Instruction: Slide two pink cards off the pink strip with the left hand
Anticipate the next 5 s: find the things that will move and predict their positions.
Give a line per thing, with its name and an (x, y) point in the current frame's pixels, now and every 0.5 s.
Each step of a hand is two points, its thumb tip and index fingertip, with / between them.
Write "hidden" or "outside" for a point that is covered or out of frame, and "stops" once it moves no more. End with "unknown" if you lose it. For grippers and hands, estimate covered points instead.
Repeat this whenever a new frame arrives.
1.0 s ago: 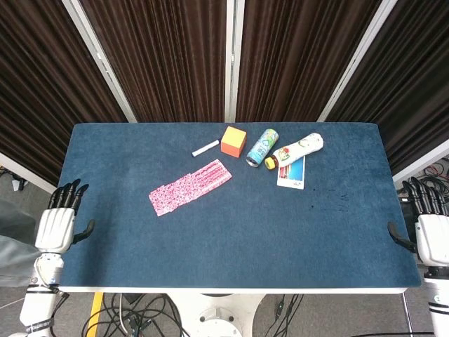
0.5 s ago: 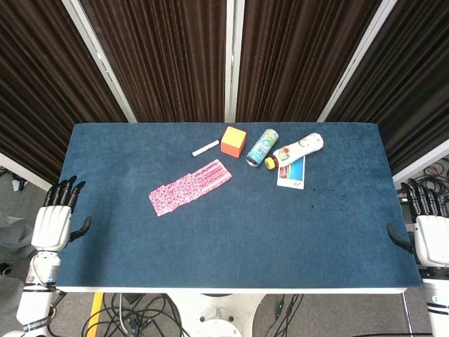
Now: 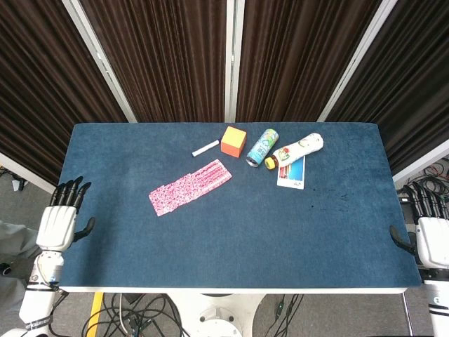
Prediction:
pink patterned card: (161, 201) (161, 201) (161, 201) (161, 201) (157, 199) (146, 193) (130, 183) stops
pink patterned card: (163, 199) (163, 199) (163, 199) (163, 199) (162, 199) (160, 198) (160, 198) (160, 198) (159, 198) (165, 211) (175, 233)
left robot hand: (93, 218)/(91, 183) (113, 230)/(122, 204) (148, 234)/(162, 212) (151, 226)/(163, 206) (148, 222)/(158, 203) (139, 214)/(146, 195) (126, 204)/(132, 185) (140, 211)/(149, 191) (147, 215)/(156, 197) (154, 227)/(161, 210) (161, 245)/(171, 230)

